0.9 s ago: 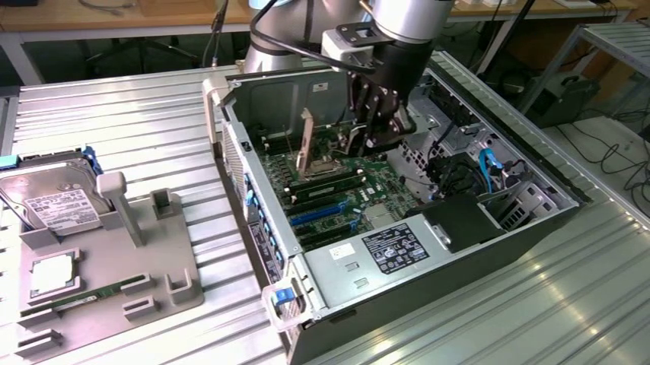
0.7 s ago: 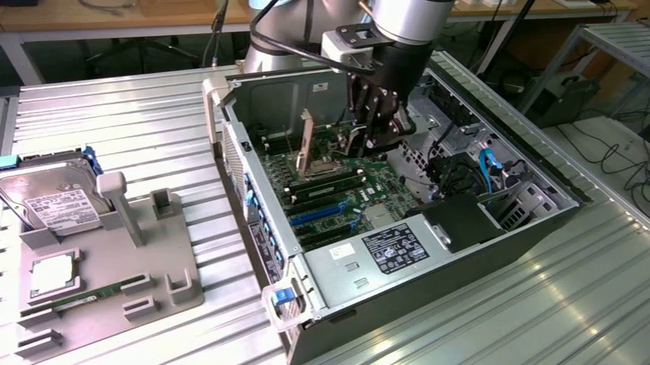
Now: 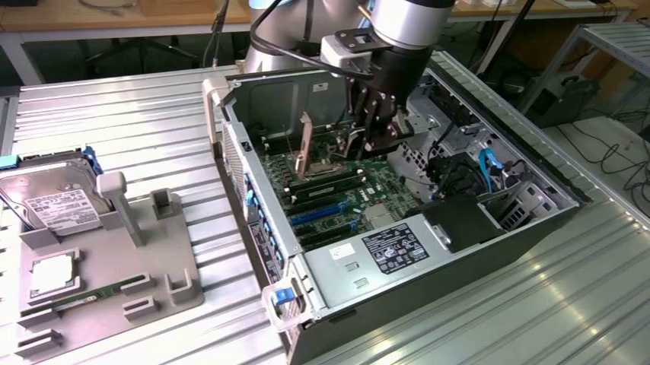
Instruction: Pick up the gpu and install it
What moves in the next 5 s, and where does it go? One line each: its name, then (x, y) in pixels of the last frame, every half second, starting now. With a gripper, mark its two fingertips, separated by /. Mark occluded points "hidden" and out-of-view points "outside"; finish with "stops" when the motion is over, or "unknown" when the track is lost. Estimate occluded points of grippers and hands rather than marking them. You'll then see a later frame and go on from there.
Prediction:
graphics card with metal bracket: (348, 148) (348, 150) (346, 154) (342, 160) (337, 166) (333, 172) (329, 177) (326, 182) (323, 187) (322, 189) (320, 194)
gripper: (357, 148)/(363, 157) (358, 149)/(363, 158) (356, 152)/(362, 161) (357, 156)/(362, 165) (349, 161)/(354, 169) (344, 169)/(350, 177) (338, 173)/(343, 182) (334, 176)/(339, 185) (334, 181)/(340, 190) (334, 183)/(339, 192) (331, 188)/(336, 197)

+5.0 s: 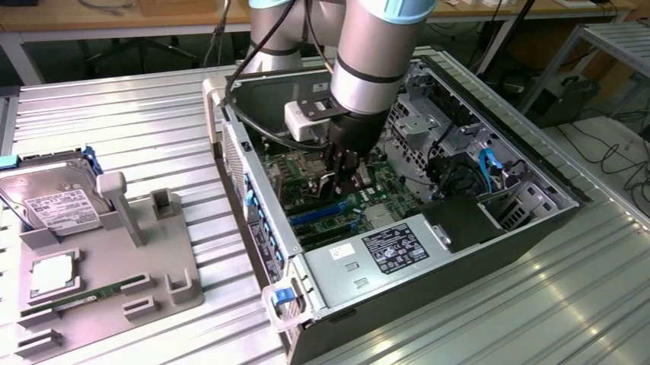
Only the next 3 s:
graphics card with metal bracket: (320, 194) (319, 197) (317, 201) (316, 204) stops
gripper: (331, 188)/(336, 197) (329, 193)/(334, 202) (326, 196)/(331, 205) (324, 200)/(329, 209) stops

